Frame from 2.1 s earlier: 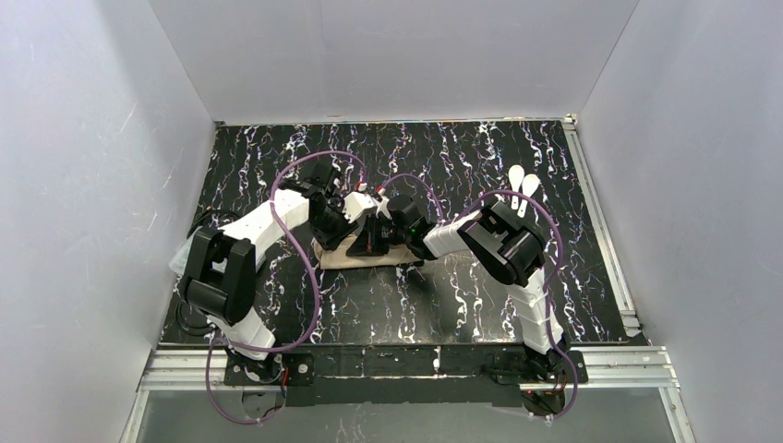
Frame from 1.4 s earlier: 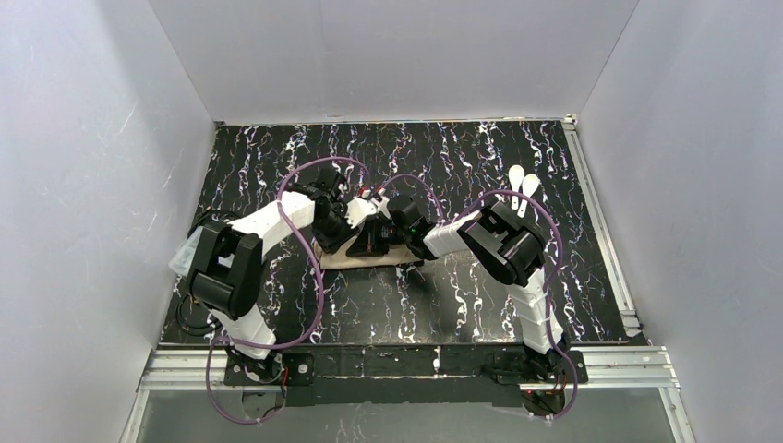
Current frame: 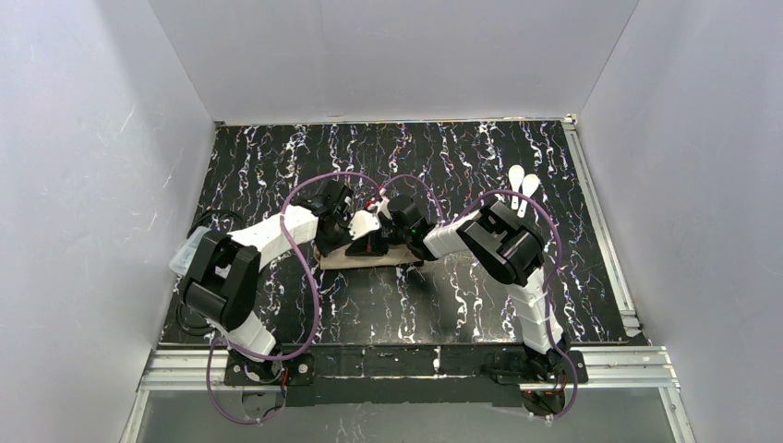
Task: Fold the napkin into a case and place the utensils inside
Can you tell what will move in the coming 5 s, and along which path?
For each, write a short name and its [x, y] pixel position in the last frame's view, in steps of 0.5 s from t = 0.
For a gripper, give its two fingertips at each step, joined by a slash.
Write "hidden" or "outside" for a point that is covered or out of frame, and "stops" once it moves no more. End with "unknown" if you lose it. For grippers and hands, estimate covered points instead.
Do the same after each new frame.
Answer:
robot's left gripper: [327, 244]/[328, 247] [330, 245]/[330, 246] [330, 255]/[330, 256] stops
robot's right gripper: [346, 252]/[346, 252] [347, 252]/[347, 252] [348, 250]/[348, 250] [350, 247]/[350, 247] [377, 232]/[377, 232] [385, 246]/[385, 246] [390, 236]/[390, 236] [408, 222]/[416, 223] [416, 241]/[427, 241] [414, 238]/[414, 238] [415, 239]/[415, 239]

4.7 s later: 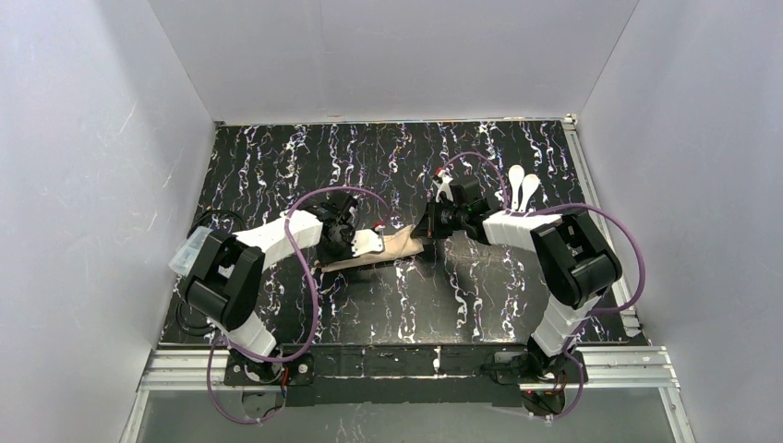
beige napkin: [373, 248] [373, 248] [373, 250] [372, 251] [370, 252] [367, 254] [365, 257] [364, 258] stops
robot's left gripper: [331, 258]/[331, 260] [330, 260]/[330, 261] [330, 260]/[330, 261] [331, 260]/[330, 261] [331, 261]/[331, 262] [329, 263]/[329, 264] [331, 270]/[331, 272] [330, 269]/[330, 270] [332, 266]/[332, 268] [320, 242]/[325, 273] [308, 196]/[315, 232]
robot's right gripper: [413, 234]/[413, 234] [414, 235]/[419, 236] [421, 226]/[428, 227] [382, 249]/[382, 249] [373, 241]/[373, 241] [353, 252]/[353, 252] [352, 247]/[352, 247] [348, 241]/[348, 241] [332, 241]/[332, 241] [331, 252]/[331, 252] [331, 252]/[331, 252]

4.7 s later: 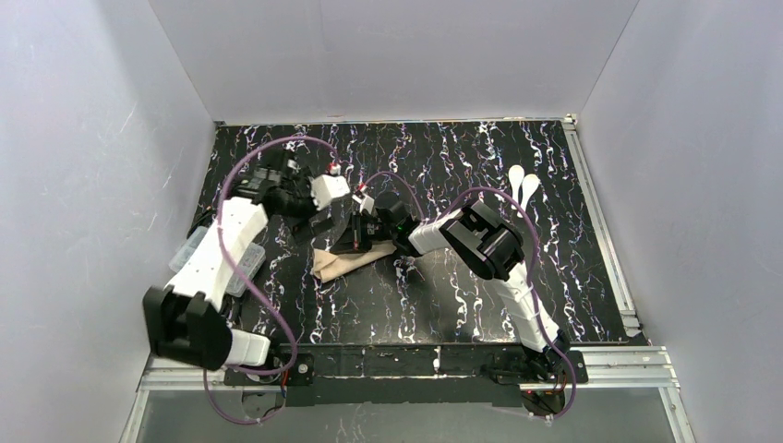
robot's left gripper: [305, 200]/[314, 235] [322, 237]/[319, 273] [330, 241]/[330, 244] [328, 255]/[327, 256] [327, 263]/[327, 265] [327, 240]/[324, 255] [332, 259]/[325, 294] [329, 248]/[325, 284] [332, 250]/[328, 280] [328, 254]/[326, 267] [339, 259]/[339, 262]

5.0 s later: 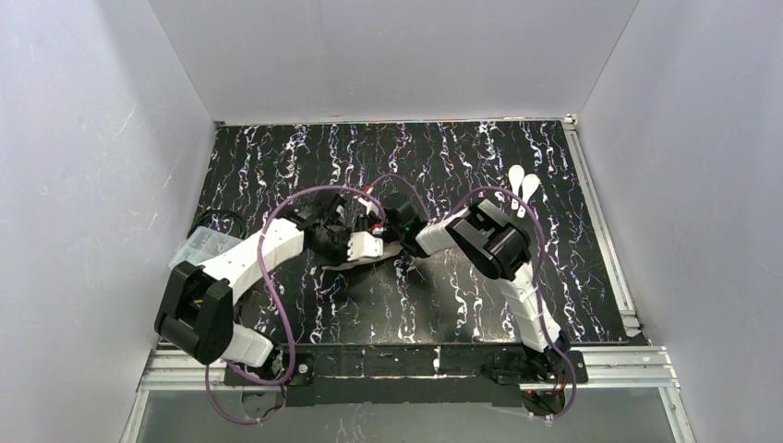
beige napkin: [363, 255] [385, 275] [386, 267] [384, 266] [379, 264] [375, 264] [372, 263] [373, 263] [373, 263] [369, 264] [363, 266]
robot's left gripper: [338, 259]/[337, 262] [351, 280]/[350, 282] [349, 267]/[349, 268] [347, 276]/[348, 277] [340, 275]/[341, 275] [334, 272]/[336, 272] [318, 239]/[335, 249] [344, 268]/[351, 271] [337, 278]/[342, 280] [331, 280]/[335, 284] [328, 277]/[332, 282]
robot's right gripper: [339, 254]/[339, 254] [372, 210]/[372, 210] [402, 257]/[402, 257] [435, 225]/[437, 225] [378, 242]/[378, 242] [369, 247]/[369, 247] [369, 251]/[369, 251] [369, 249]/[369, 249] [369, 249]/[369, 249] [374, 244]/[374, 244] [391, 255]/[391, 255]

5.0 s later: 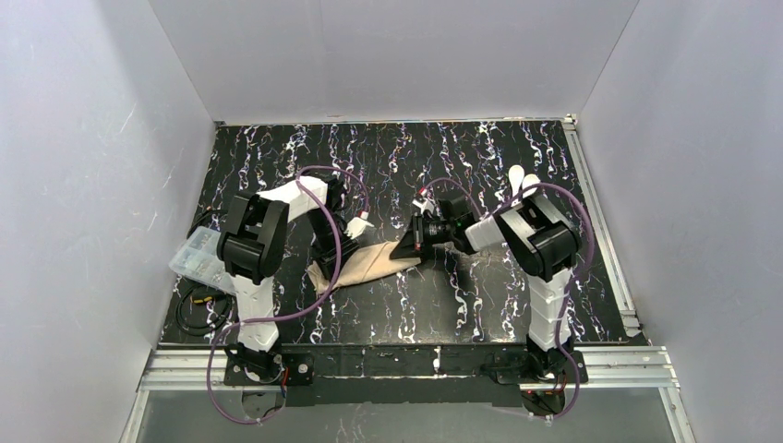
beige napkin: [363, 266] [365, 255] [366, 246] stops
white plastic spoon: [527, 193] [527, 193] [527, 193] [527, 193] [526, 193] [518, 192] [501, 190] [414, 173] [392, 164] [374, 155] [367, 149]
robot's left gripper: [328, 276]/[331, 282] [329, 253]/[333, 266] [329, 193]/[340, 224] [309, 182]/[326, 204] [310, 180]/[328, 203] [309, 177]/[327, 201] [321, 171]/[339, 193] [364, 191]/[377, 200] [376, 191]/[381, 195] [374, 193]/[387, 199] [380, 187]/[384, 188]
robot's right gripper: [391, 255]/[391, 255] [443, 178]/[453, 181] [512, 174]/[529, 181] [535, 181]/[551, 191] [524, 188]/[536, 197] [521, 199]/[521, 200] [507, 199]/[507, 199] [417, 182]/[417, 182] [380, 169]/[380, 169] [374, 165]/[374, 165] [372, 163]/[372, 163]

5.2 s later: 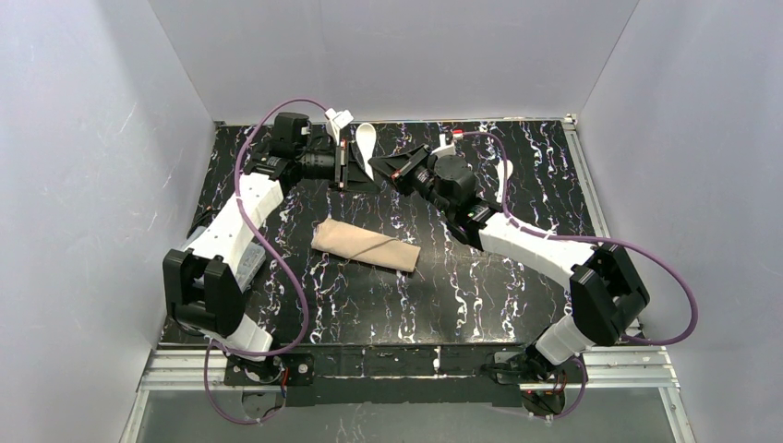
white plastic spoon: [366, 147] [368, 173] [370, 195] [374, 198] [380, 207] [399, 221] [419, 236] [413, 251] [411, 252] [405, 249] [401, 247]
robot's left gripper: [380, 190]/[381, 190] [371, 210]/[371, 211] [363, 235]/[363, 235] [367, 239]/[367, 240] [363, 235]/[364, 248] [317, 189]/[333, 216] [306, 201]/[327, 222] [311, 219]/[330, 226] [317, 233]/[328, 236] [320, 239]/[328, 241] [321, 239]/[329, 241]
robot's right gripper: [371, 161]/[371, 161] [385, 122]/[394, 125] [393, 181]/[401, 170] [378, 188]/[384, 177] [390, 198]/[390, 198] [450, 246]/[450, 246] [443, 240]/[443, 240] [432, 253]/[432, 253] [428, 254]/[428, 254] [421, 252]/[421, 252] [408, 249]/[408, 249]

